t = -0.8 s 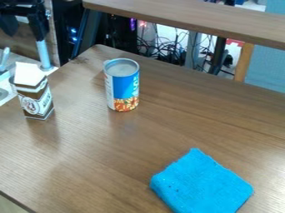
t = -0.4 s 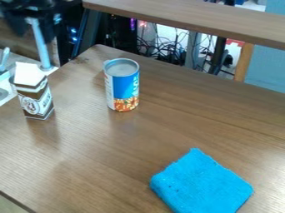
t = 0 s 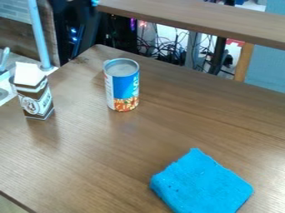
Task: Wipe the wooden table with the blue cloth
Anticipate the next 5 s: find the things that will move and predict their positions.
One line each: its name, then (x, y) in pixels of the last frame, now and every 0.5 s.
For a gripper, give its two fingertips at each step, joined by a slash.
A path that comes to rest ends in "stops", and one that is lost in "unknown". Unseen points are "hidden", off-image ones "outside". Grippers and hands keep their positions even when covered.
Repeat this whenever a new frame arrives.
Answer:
blue cloth: (201, 188) (201, 188) (201, 188) (201, 188) (201, 188) (201, 188) (200, 187) (203, 170) (211, 141) (217, 121) (223, 105)
black robot gripper: (58, 12)/(85, 22) (131, 30)/(157, 42) (191, 70)/(215, 87) (219, 131)/(244, 157) (208, 159)/(230, 189) (194, 175)/(215, 206) (181, 179)/(199, 208) (183, 163)/(200, 189) (191, 135)/(208, 156) (199, 116)/(215, 133) (205, 101)/(221, 115)

